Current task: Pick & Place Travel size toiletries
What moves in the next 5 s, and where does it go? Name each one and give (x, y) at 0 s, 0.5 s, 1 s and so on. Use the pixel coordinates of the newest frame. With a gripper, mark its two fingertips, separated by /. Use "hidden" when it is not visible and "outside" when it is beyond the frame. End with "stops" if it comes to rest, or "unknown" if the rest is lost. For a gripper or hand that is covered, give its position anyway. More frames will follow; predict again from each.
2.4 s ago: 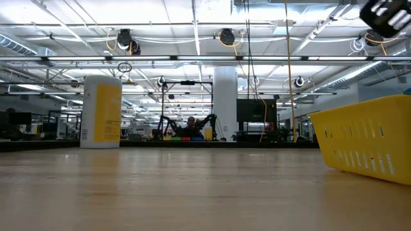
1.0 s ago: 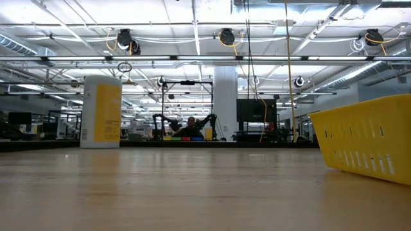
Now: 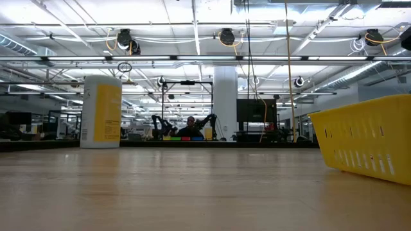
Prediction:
robot's left gripper: outside outside (199, 11)/outside (146, 39)/(145, 29) (115, 64)/(111, 54) (112, 60)/(107, 50) stops
robot's right gripper: outside outside (345, 6)/(332, 15) (350, 17)/(340, 25) (334, 36)/(327, 43) (347, 26)/(336, 34) outside/(359, 16) (345, 56)/(332, 64) (341, 62)/(329, 70) (341, 58)/(329, 66) (341, 58)/(329, 66)

